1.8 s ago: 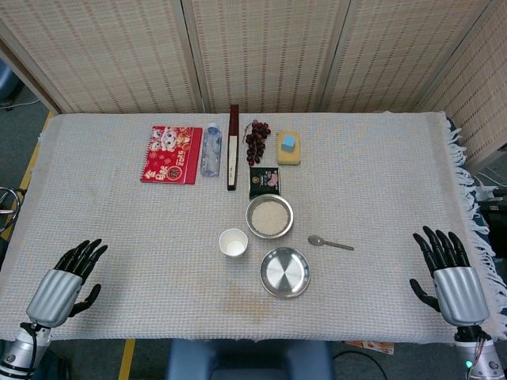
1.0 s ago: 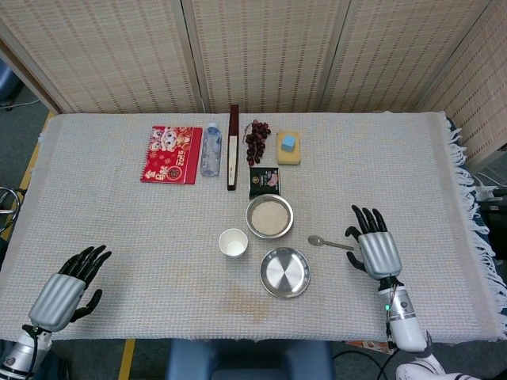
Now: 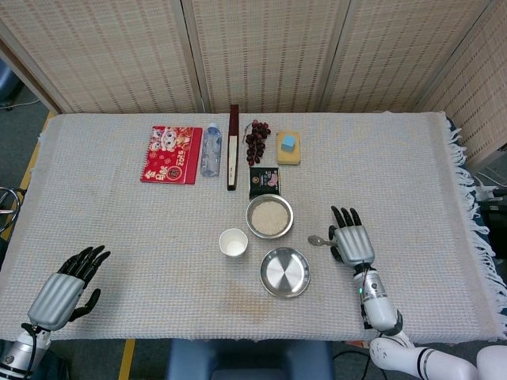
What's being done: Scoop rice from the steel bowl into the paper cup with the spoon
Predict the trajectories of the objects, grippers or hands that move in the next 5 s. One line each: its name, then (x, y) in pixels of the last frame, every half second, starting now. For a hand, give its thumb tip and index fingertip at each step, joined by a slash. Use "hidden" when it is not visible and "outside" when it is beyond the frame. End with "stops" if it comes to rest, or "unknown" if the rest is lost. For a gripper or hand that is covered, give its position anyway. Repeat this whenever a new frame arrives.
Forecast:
metal spoon: (329, 243) (329, 243) (329, 243) (329, 245) (329, 244) (328, 243) (328, 242) (334, 235) (324, 214) (294, 202) (289, 205)
right robot hand: (332, 246)/(330, 238) (330, 246)/(330, 240) (330, 246)/(329, 241) (329, 246)/(328, 241) (329, 246)/(328, 240) (329, 245)/(328, 239) (329, 245)/(328, 239) (335, 237)/(334, 232) (325, 217)/(322, 210) (294, 204)/(289, 196) (289, 206)/(284, 199)

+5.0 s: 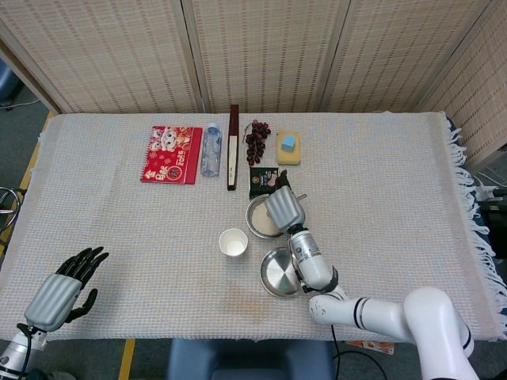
metal spoon: (288, 205) (280, 214) (281, 217) (286, 217) (275, 217) (258, 222) (249, 229) (246, 230) (245, 228) (262, 227) (311, 249)
right robot hand: (288, 207)/(284, 199) (282, 215)/(278, 207) (284, 219)/(280, 212) (289, 219)/(286, 212) (278, 220)/(275, 213) (262, 224)/(259, 218) (252, 230)/(246, 225) (248, 230)/(240, 225) (248, 228)/(244, 222) (258, 234)/(244, 230) (304, 256)/(301, 249)

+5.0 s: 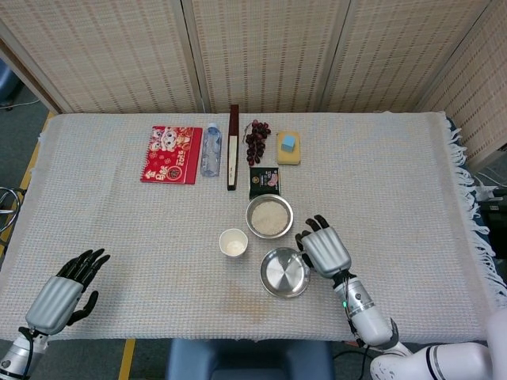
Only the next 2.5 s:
metal spoon: (311, 249) (295, 262) (285, 270) stops
left robot hand: (96, 291)/(109, 256) (95, 291)/(109, 255) (95, 290)/(109, 255) (93, 288)/(105, 250) (90, 283)/(97, 243) (92, 282)/(97, 244)
right robot hand: (304, 256)/(301, 249) (289, 268)/(282, 257) (280, 274)/(270, 258) (309, 266)/(296, 236) (387, 276)/(388, 232) (425, 289)/(435, 244)

